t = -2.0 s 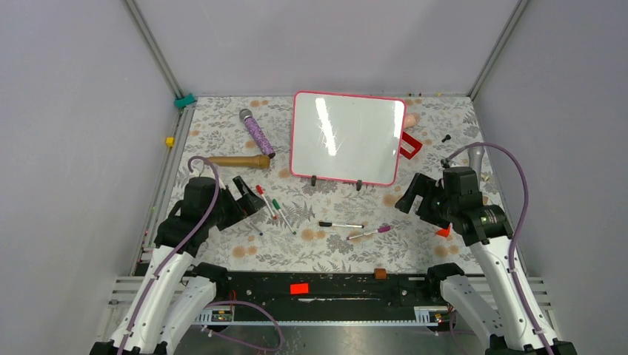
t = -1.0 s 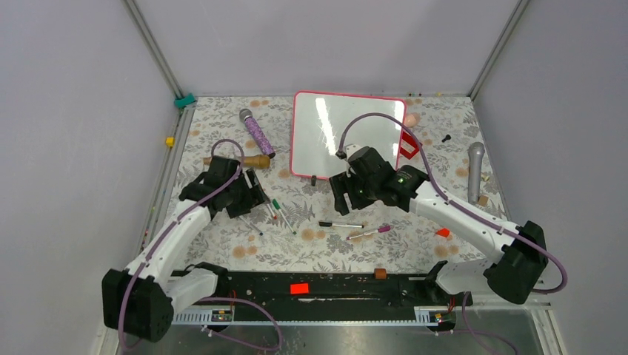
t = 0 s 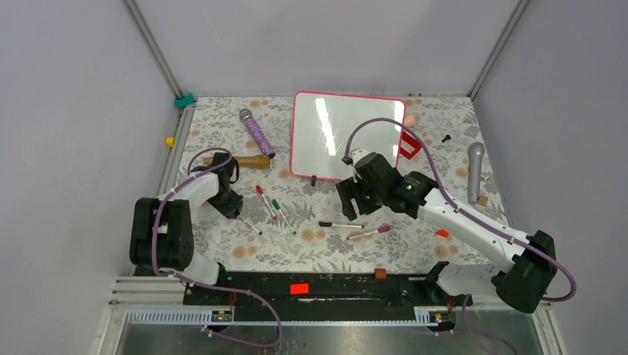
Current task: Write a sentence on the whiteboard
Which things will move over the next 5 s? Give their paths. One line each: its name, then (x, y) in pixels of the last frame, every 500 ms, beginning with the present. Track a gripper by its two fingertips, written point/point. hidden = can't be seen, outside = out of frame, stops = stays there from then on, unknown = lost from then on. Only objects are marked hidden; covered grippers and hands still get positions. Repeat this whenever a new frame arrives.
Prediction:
white marker with blue ends: (249, 224) (267, 202) (282, 182) (285, 169) (288, 164) (306, 174) (342, 195) (361, 205) (349, 198) (345, 200) (344, 201)
blue marker cap: hidden hidden (270, 174) hidden (276, 157) (274, 172) (262, 207) (257, 223) (261, 219) stops
robot's left gripper: (234, 218)/(237, 215) (257, 203)/(257, 202) (273, 169)/(273, 168) (278, 164)/(279, 162) (280, 158)/(280, 156) (277, 160)/(277, 159) (262, 196)/(263, 195) (253, 234)/(259, 218) (265, 198)/(284, 182) (299, 189)/(320, 201) (319, 192)/(329, 211)
robot's right gripper: (344, 212)/(364, 201) (326, 189)/(346, 180) (268, 173)/(287, 165) (273, 165)/(292, 163) (285, 166)/(286, 166) (311, 184)/(312, 184) (345, 205)/(347, 205) (355, 206)/(356, 205) (337, 201)/(338, 200) stops

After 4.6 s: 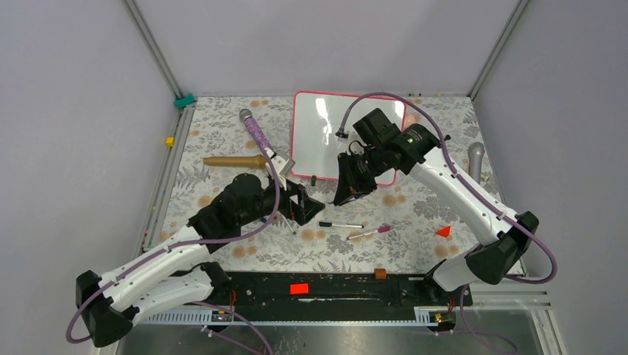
white marker with blue ends: (344, 200) (344, 201) (345, 201) (344, 200) (342, 199) (343, 201) (345, 201) (374, 194) (392, 194) (400, 199) (402, 187)
robot's left gripper: (304, 189)/(324, 203) (320, 192)/(330, 211) (333, 211)/(333, 212) (331, 209)/(331, 211) (330, 208)/(331, 210) (330, 210)/(331, 212) (332, 209)/(333, 213) (312, 182)/(322, 201) (279, 168)/(306, 179) (274, 175)/(298, 177) (271, 193)/(293, 194)
robot's right gripper: (336, 203)/(338, 203) (335, 204)/(336, 204) (335, 207)/(337, 207) (330, 201)/(336, 201) (330, 202)/(334, 202) (331, 205)/(334, 205) (333, 206)/(336, 206) (363, 196)/(366, 196) (377, 193)/(380, 194) (388, 196)/(391, 197) (381, 191)/(384, 192)

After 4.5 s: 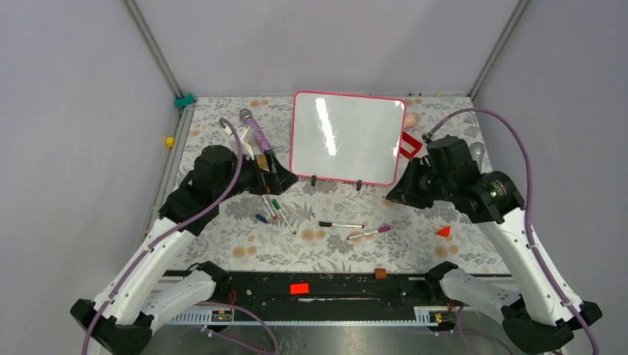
white marker with blue ends: (400, 199) (402, 186) (403, 174) (404, 161) (401, 161) (398, 162) (395, 163) (393, 167) (391, 164) (389, 158) (389, 159)
robot's left gripper: (274, 176)/(298, 177) (271, 193)/(293, 194) (270, 188)/(292, 186) (261, 163)/(281, 151) (273, 143)/(290, 136) (288, 143)/(300, 140) (294, 153)/(304, 152) (295, 160)/(303, 159) (291, 153)/(306, 150) stops
robot's right gripper: (388, 196)/(391, 197) (381, 191)/(384, 192) (383, 187)/(386, 188) (396, 159)/(399, 161) (399, 156)/(402, 158) (397, 163)/(399, 165) (393, 161)/(396, 163) (392, 166)/(394, 168) (389, 163)/(391, 165) (387, 156)/(389, 158) (388, 157)/(391, 159)

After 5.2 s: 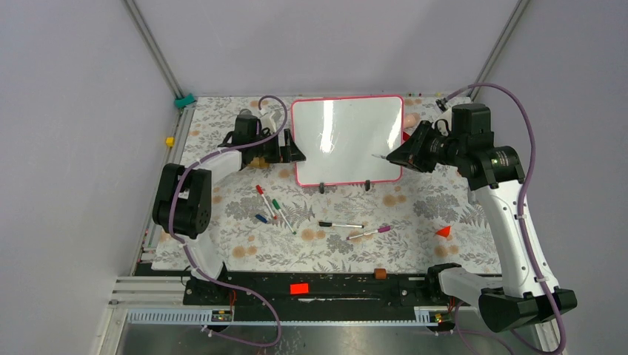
pink-framed whiteboard: (347, 140) (347, 140) (347, 140) (351, 139) (345, 149) (345, 151) (351, 160) stops
robot's left gripper: (289, 158)/(305, 158) (291, 160)/(306, 159) (298, 154)/(309, 154) (313, 153)/(313, 153) (307, 168)/(307, 169) (307, 170)/(308, 171) (308, 189)/(314, 193) (300, 179)/(312, 185) (290, 172)/(306, 177) (279, 159)/(299, 158) (254, 152)/(275, 142)

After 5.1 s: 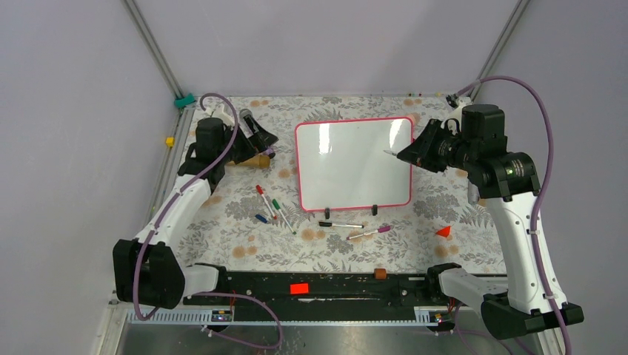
white marker with blue ends: (399, 156) (399, 155) (396, 153) (397, 154) (393, 156) (390, 155) stops
robot's left gripper: (256, 149)/(276, 138) (264, 118)/(286, 105) (280, 111)/(302, 107) (285, 112)/(306, 109) (278, 117)/(299, 109) (284, 130)/(299, 119) (285, 127)/(300, 120) (284, 134)/(300, 129) (281, 137)/(298, 134) (282, 143)/(298, 140) (288, 140)/(304, 140)
robot's right gripper: (399, 155)/(402, 156) (399, 154)/(402, 155) (394, 152)/(397, 152) (396, 152)/(399, 153) (392, 156)/(395, 156) (388, 151)/(391, 152) stops

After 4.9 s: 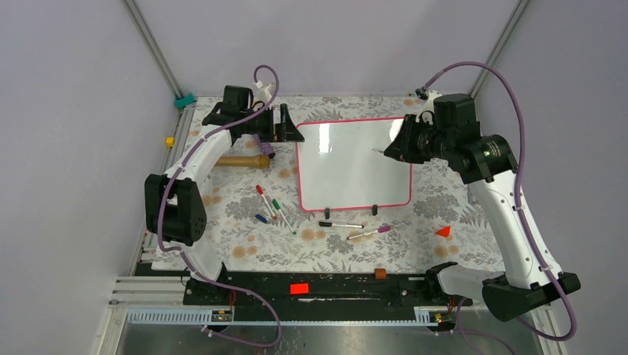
white marker with blue ends: (388, 153) (388, 154) (385, 150) (383, 147) (379, 141) (358, 136) (344, 134) (343, 133) (341, 133) (341, 133) (332, 137)
robot's left gripper: (287, 140)/(303, 139) (291, 141)/(305, 142) (298, 144)/(309, 145) (301, 146)/(312, 143) (301, 153)/(310, 152) (305, 158)/(308, 161) (307, 162)/(308, 166) (306, 170)/(307, 173) (310, 173)/(310, 177) (312, 177)/(312, 178) (311, 179)/(311, 180)
robot's right gripper: (386, 152)/(389, 152) (386, 153)/(389, 153) (383, 150)/(386, 150) (380, 146)/(383, 146) (377, 141)/(380, 141) (350, 132)/(353, 131) (336, 136)/(340, 135) (334, 137)/(337, 137) (336, 136)/(339, 135) (336, 133)/(339, 132) (327, 137)/(330, 136)

